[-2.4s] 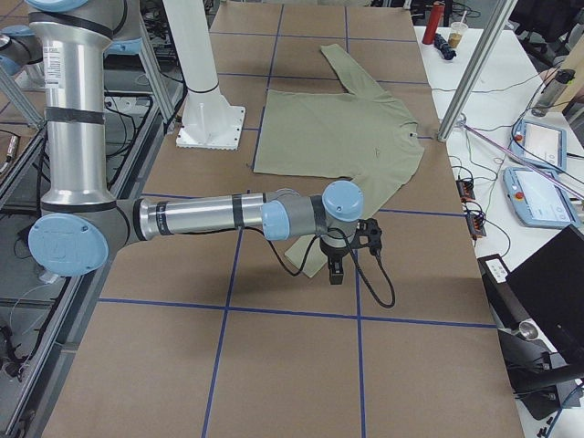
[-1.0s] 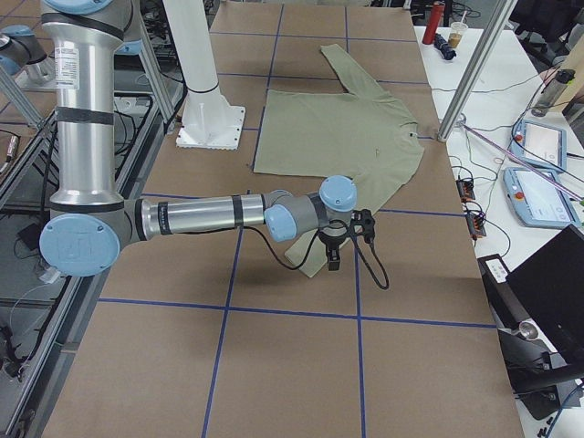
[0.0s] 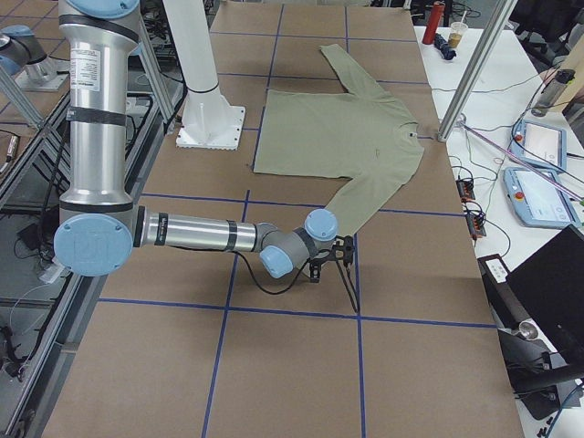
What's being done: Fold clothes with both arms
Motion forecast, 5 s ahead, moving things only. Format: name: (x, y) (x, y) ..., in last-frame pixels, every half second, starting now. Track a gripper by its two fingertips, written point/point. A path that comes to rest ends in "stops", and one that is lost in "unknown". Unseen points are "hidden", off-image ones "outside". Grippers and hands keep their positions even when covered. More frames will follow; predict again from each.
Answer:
olive green long-sleeve shirt: (344, 143) (344, 143) (344, 143) (344, 143) (344, 143) (344, 142) (344, 138) (345, 134) (345, 130) stops
robot's right gripper: (315, 256)/(314, 277) (313, 262)/(312, 280) (312, 263)/(310, 281) (311, 263)/(310, 279) (310, 267)/(309, 277) (309, 269)/(309, 270) (320, 226)/(320, 227) (341, 138)/(341, 139) (332, 85)/(332, 85) (335, 72)/(335, 72) (341, 72)/(341, 75)

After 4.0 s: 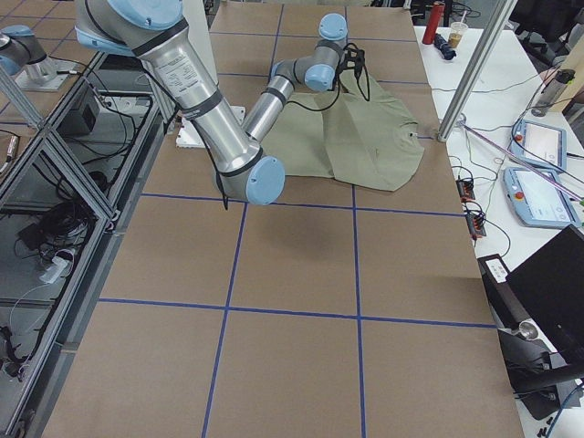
robot's left gripper: outside outside outside (332, 1)/(328, 5) (339, 12)/(335, 17) (341, 28)/(338, 34) (338, 41)/(336, 47) (336, 45)/(334, 50) (335, 47)/(334, 50) (336, 48)/(336, 49) (338, 44)/(338, 44)
robot's right gripper: (333, 87)/(333, 88) (334, 72)/(334, 73) (341, 72)/(341, 75) (343, 63)/(340, 78) (353, 85)/(347, 104) (362, 115)/(357, 136) (362, 127)/(358, 149) (361, 127)/(357, 149) (361, 126)/(357, 148) (361, 125)/(356, 148) (363, 136)/(359, 160)

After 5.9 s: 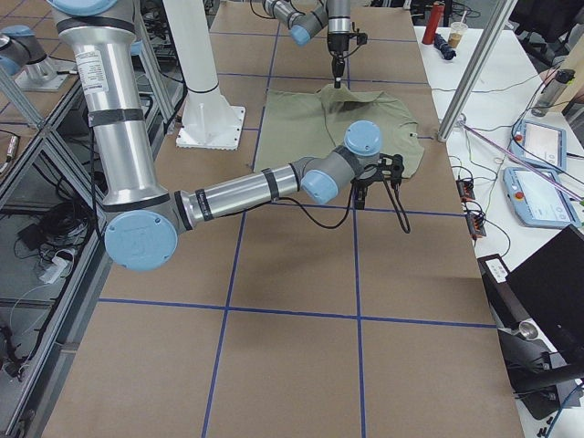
robot's left gripper: (337, 89)/(337, 89) (341, 126)/(341, 126) (335, 131)/(338, 132) (329, 108)/(331, 110) (325, 93)/(325, 96) (320, 86)/(322, 88) (318, 87)/(319, 88) (317, 86)/(318, 87) stops
robot's right gripper: (363, 177)/(360, 204) (361, 181)/(359, 208) (361, 181)/(358, 207) (342, 157)/(337, 180) (304, 142)/(297, 162) (280, 150)/(270, 166) (267, 156)/(255, 171) (265, 160)/(254, 174) (265, 162)/(255, 175) (261, 170)/(259, 172) (260, 167)/(260, 168)

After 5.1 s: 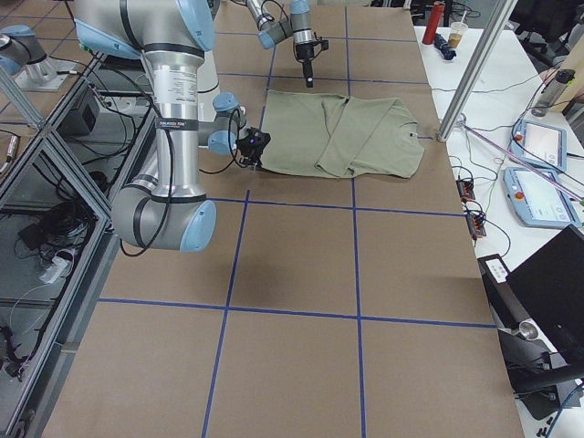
olive green long-sleeve shirt: (339, 136) (339, 136) (339, 135) (339, 135) (339, 135) (339, 135) (335, 134) (330, 133) (324, 131) (333, 133) (342, 135)
robot's left gripper: (309, 89)/(311, 89) (284, 90)/(287, 94) (274, 91)/(277, 98) (273, 91)/(277, 98) (272, 90)/(276, 98) (273, 95)/(274, 97) (270, 92)/(270, 92) (262, 82)/(262, 83) (254, 76)/(255, 77) (270, 74)/(270, 74) (313, 78)/(313, 78)
robot's right gripper: (260, 166)/(260, 167) (260, 164)/(259, 164) (261, 162)/(260, 163) (261, 160)/(261, 161) (262, 160)/(261, 161) (262, 160)/(261, 160) (258, 158)/(258, 159) (246, 155)/(246, 155) (244, 148)/(243, 148) (269, 134)/(268, 135) (313, 137)/(313, 138)

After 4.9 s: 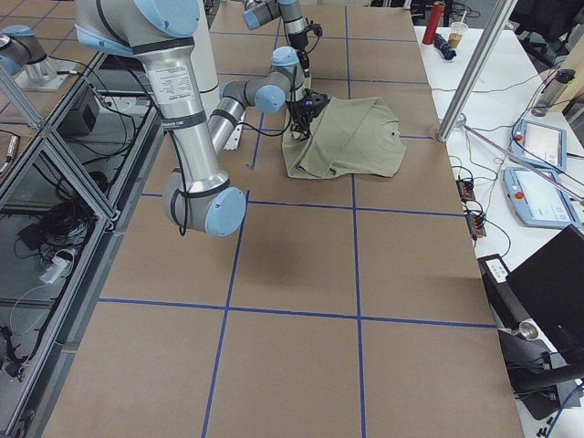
olive green long-sleeve shirt: (340, 135) (351, 135) (356, 136) stops
robot's left gripper: (308, 78)/(308, 78) (347, 78)/(347, 79) (364, 87)/(365, 87) (370, 89)/(371, 89) (373, 88)/(373, 89) (374, 85)/(376, 87) (373, 78)/(376, 80) stops
robot's right gripper: (308, 136)/(308, 137) (354, 152)/(353, 152) (377, 163)/(376, 163) (389, 165)/(389, 165) (391, 165)/(391, 166) (393, 156)/(388, 165) (361, 150)/(354, 162) (337, 161)/(328, 173) (333, 169)/(323, 180) (329, 170)/(324, 176) (322, 167)/(321, 167)

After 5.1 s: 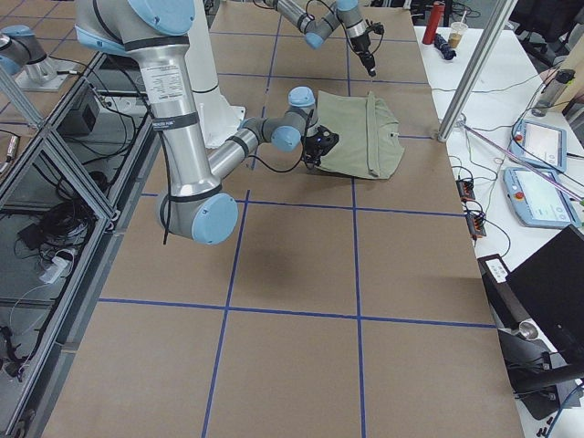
olive green long-sleeve shirt: (359, 136) (327, 148) (295, 161) (287, 164) (287, 164) (287, 164) (287, 164) (296, 160) (316, 152) (336, 144) (348, 140)
robot's left gripper: (371, 76)/(373, 78) (358, 77)/(360, 78) (337, 84)/(340, 84) (307, 97)/(312, 98) (292, 109)/(298, 112) (294, 111)/(300, 115) (297, 113)/(302, 116) (313, 110)/(314, 110) (355, 99)/(356, 99) (389, 103)/(390, 103) (399, 105)/(399, 105)
robot's right gripper: (318, 165)/(317, 165) (264, 162)/(263, 162) (216, 157)/(212, 160) (244, 145)/(228, 159) (294, 144)/(277, 159) (301, 144)/(285, 160) (300, 144)/(284, 160) (301, 142)/(285, 158) (303, 137)/(288, 153) (307, 135)/(292, 152) (307, 136)/(292, 152)

